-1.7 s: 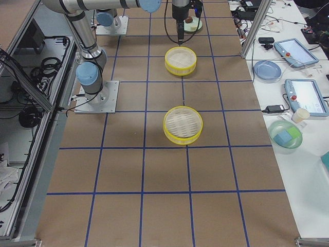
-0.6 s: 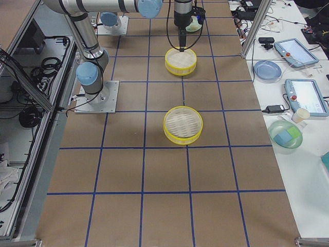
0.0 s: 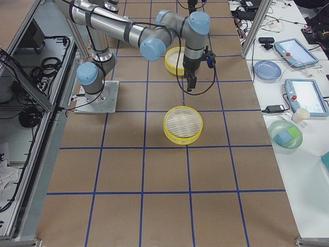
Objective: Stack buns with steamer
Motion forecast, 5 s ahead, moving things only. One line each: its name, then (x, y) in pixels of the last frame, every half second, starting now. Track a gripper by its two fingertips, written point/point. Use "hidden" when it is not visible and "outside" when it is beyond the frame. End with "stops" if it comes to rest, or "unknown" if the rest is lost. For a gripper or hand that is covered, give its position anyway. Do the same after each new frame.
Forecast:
yellow steamer tray: (183, 125) (183, 125) (182, 125) (181, 124) (179, 124) (179, 116) (182, 97) (184, 79) (185, 65) (184, 58) (183, 55)
white bun: hidden hidden (194, 27) (194, 29) (194, 32) (188, 44) hidden hidden hidden hidden hidden
left gripper: (190, 92)/(192, 87) (191, 123)/(193, 119) (191, 144)/(193, 140) (189, 144)/(191, 140) (187, 143)/(189, 140) (188, 134)/(189, 131) (189, 113)/(190, 111) (188, 94)/(189, 91) (187, 78)/(188, 76) (185, 70)/(186, 68) (182, 67)/(183, 64)
right gripper: (193, 16)/(192, 14) (194, 24)/(193, 20) (195, 29)/(193, 25) (195, 30)/(193, 27) (194, 32)/(193, 29) (188, 44)/(187, 41) (184, 51)/(183, 48) (186, 46)/(185, 43) (189, 35)/(188, 31) (190, 27)/(189, 24) (191, 21)/(190, 18)

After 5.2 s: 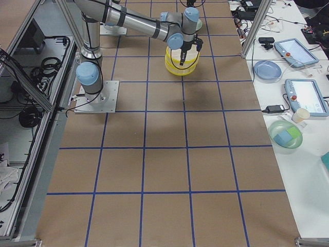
left gripper: (181, 65)/(182, 63) (181, 65)/(182, 63) (180, 65)/(181, 62) (180, 64)/(181, 62) (182, 64)/(182, 61) (184, 53)/(184, 50) (186, 39)/(186, 36) (187, 30)/(187, 27) (185, 34)/(185, 31) (183, 37)/(183, 34) (183, 38)/(183, 35)
right gripper: (191, 20)/(190, 16) (191, 20)/(190, 16) (191, 20)/(190, 16) (191, 20)/(190, 16) (190, 20)/(188, 17) (188, 20)/(186, 17) (185, 20)/(184, 17) (183, 22)/(182, 19) (182, 27)/(181, 24) (180, 32)/(179, 29) outside

